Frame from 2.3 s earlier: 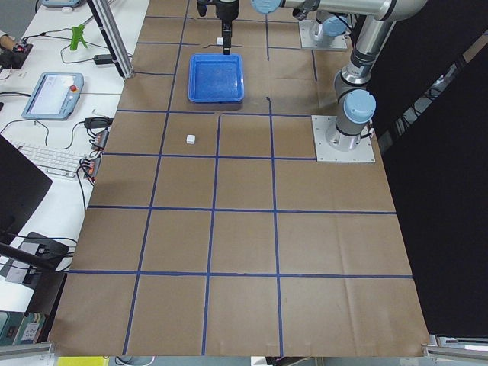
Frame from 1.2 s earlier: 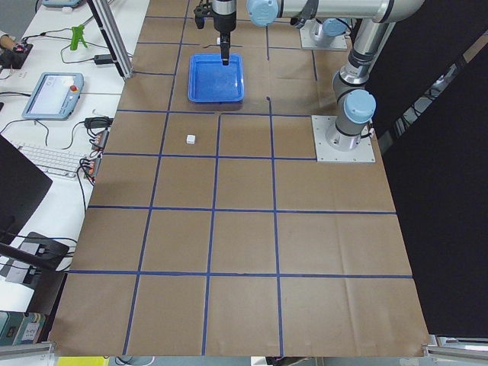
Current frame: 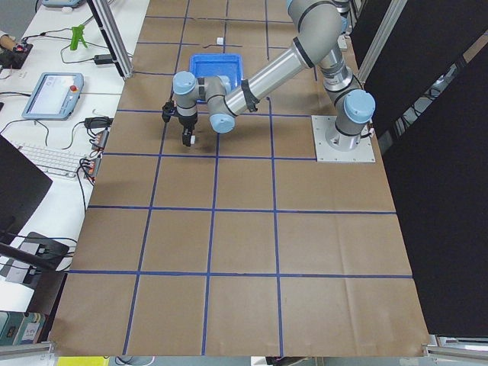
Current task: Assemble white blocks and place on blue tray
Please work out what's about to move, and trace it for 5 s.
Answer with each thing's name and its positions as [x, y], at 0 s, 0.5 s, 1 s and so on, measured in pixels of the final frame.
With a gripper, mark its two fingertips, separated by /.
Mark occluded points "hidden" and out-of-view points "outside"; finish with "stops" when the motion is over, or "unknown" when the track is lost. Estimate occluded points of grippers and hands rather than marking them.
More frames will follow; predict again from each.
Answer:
small white block: [191, 139] [191, 139] [196, 120] [201, 101] [207, 85] [214, 81] [220, 78] [221, 76] [222, 78] stops
robot's left gripper: [189, 145]/[192, 130] [189, 148]/[193, 135] [189, 143]/[191, 137] [191, 115]/[195, 110] [205, 86]/[211, 84] [215, 83]/[222, 83] [217, 79]/[224, 80] [218, 80]/[225, 80] [220, 82]/[227, 83] [215, 81]/[230, 81] [216, 66]/[233, 66]
robot's right gripper: outside outside outside outside [235, 16]/[219, 16] [234, 33]/[218, 31] [231, 39]/[216, 37] [230, 41]/[215, 39] [229, 42]/[216, 41] [226, 43]/[217, 42] [223, 42]/[217, 41]

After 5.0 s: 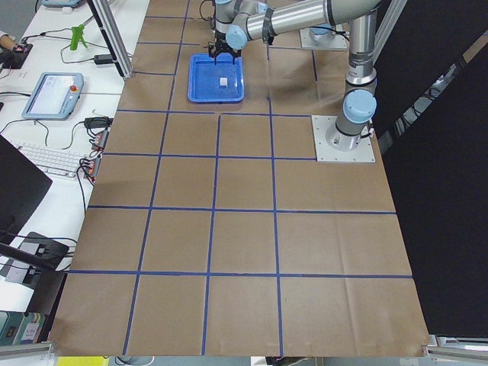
small white block: hidden hidden [218, 40] [218, 50] [219, 66] [221, 72] [223, 75] stops
robot's left gripper: [217, 65]/[233, 65] [223, 59]/[240, 55] [225, 57]/[238, 46] [230, 46]/[235, 32] [231, 43]/[232, 28] stops
robot's right gripper: [222, 41]/[216, 41] [218, 30]/[212, 29] [221, 36]/[215, 35] [222, 51]/[215, 50] [223, 69]/[216, 68] [226, 75]/[220, 74] stops

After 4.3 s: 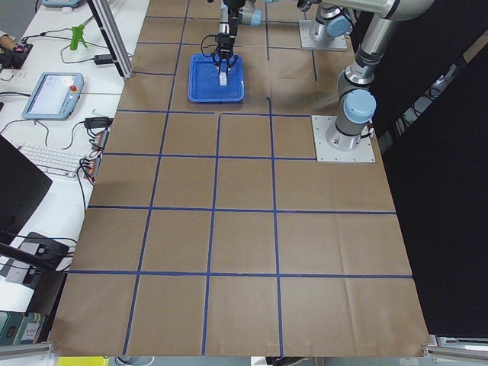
robot's right gripper: [227, 78]/[221, 77] [227, 78]/[221, 77] [227, 78]/[221, 77] [228, 78]/[221, 77] [229, 78]/[219, 76] [230, 77]/[219, 76] [230, 78]/[220, 77] [230, 76]/[217, 74] [221, 63]/[204, 60] [222, 36]/[205, 31] [229, 7]/[217, 0]

